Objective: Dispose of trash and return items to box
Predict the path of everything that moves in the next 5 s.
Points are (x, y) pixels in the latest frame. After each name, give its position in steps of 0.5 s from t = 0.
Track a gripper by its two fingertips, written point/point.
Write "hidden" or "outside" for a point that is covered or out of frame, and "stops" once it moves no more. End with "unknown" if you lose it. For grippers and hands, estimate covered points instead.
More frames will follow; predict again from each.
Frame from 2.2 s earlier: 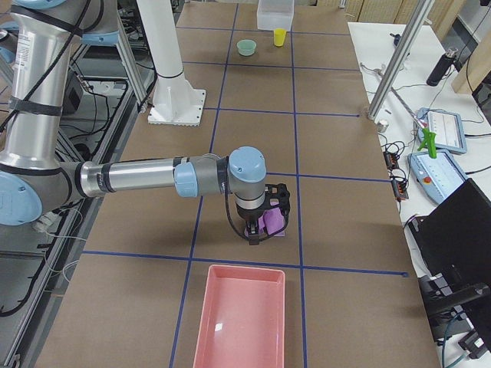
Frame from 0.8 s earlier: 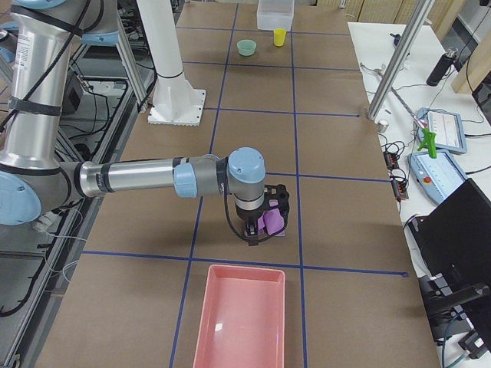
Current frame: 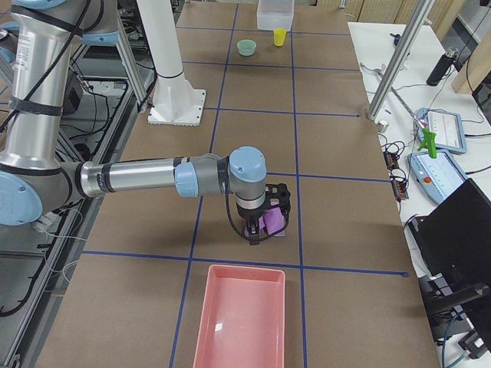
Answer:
mint green bowl: (246, 48) (246, 48) (246, 48) (246, 48) (246, 48) (246, 48) (247, 47) (247, 46) (258, 31) (270, 14) (279, 1)
robot's left gripper: outside (267, 2)/(265, 10) (262, 19)/(260, 25) (257, 32)/(254, 38) (254, 38)/(251, 44) (252, 41)/(248, 46) (251, 45)/(249, 48) (247, 47)/(247, 47) (254, 32)/(254, 33) (276, 7)/(276, 8) (281, 2)/(280, 2)

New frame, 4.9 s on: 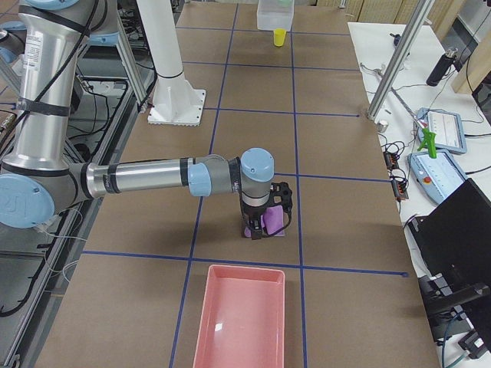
mint green bowl: (279, 1) (279, 4) (279, 9) (279, 14) (279, 18) stops
yellow cup: (279, 37) (279, 37) (279, 37) (279, 37) (279, 37) (279, 37) (279, 37) (279, 37) (279, 37) (282, 25) (284, 8)
robot's left gripper: (282, 1)/(282, 2) (277, 6)/(277, 6) (278, 4)/(277, 6) (286, 0)/(286, 3) (287, 12)/(289, 16) (283, 22)/(284, 28) (280, 30)/(281, 35) (277, 32)/(278, 36) (277, 35)/(277, 36) (278, 30)/(278, 30) (282, 5)/(282, 5)

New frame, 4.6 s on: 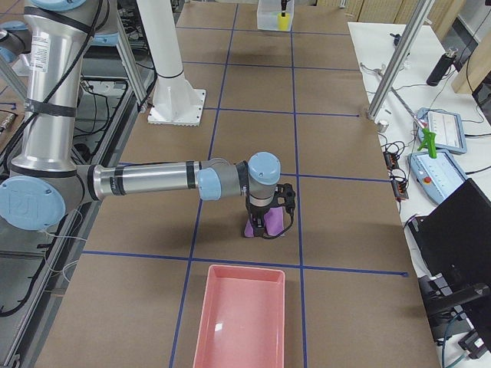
yellow cup: (283, 21) (284, 3) (279, 1) (274, 1) (270, 1) (270, 1) (271, 4) stops
purple cloth: (265, 220) (265, 220) (265, 220) (265, 220) (265, 220) (265, 220) (265, 220) (262, 221) (257, 221) (252, 222) (247, 261)
robot's left gripper: (280, 25)/(280, 25) outside outside outside outside outside outside outside outside outside/(285, 2) (284, 0)/(285, 5)
robot's right gripper: (254, 209)/(256, 232) (261, 210)/(263, 234) (262, 212)/(265, 236) (263, 211)/(265, 235) (265, 207)/(267, 230) (267, 201)/(270, 223) (267, 195)/(269, 216) (262, 200)/(263, 217) (263, 205)/(263, 205) (255, 205)/(255, 206) (254, 246)/(254, 247)

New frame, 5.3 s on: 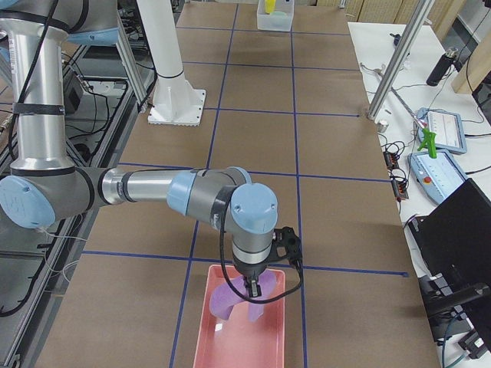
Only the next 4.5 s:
purple cloth: (243, 295) (241, 310) (239, 324) (237, 335) stops
robot's left gripper: (283, 1)/(284, 6) (283, 1)/(284, 6) (284, 0)/(285, 5) outside outside outside outside/(274, 0) outside outside/(271, 1) outside
robot's right gripper: (251, 277)/(252, 277) (243, 317)/(243, 318) (243, 306)/(246, 328) (261, 267)/(265, 299) (270, 241)/(274, 269) (273, 227)/(277, 254) (273, 226)/(276, 253) (273, 223)/(277, 249) (272, 220)/(277, 247) (272, 218)/(276, 244)

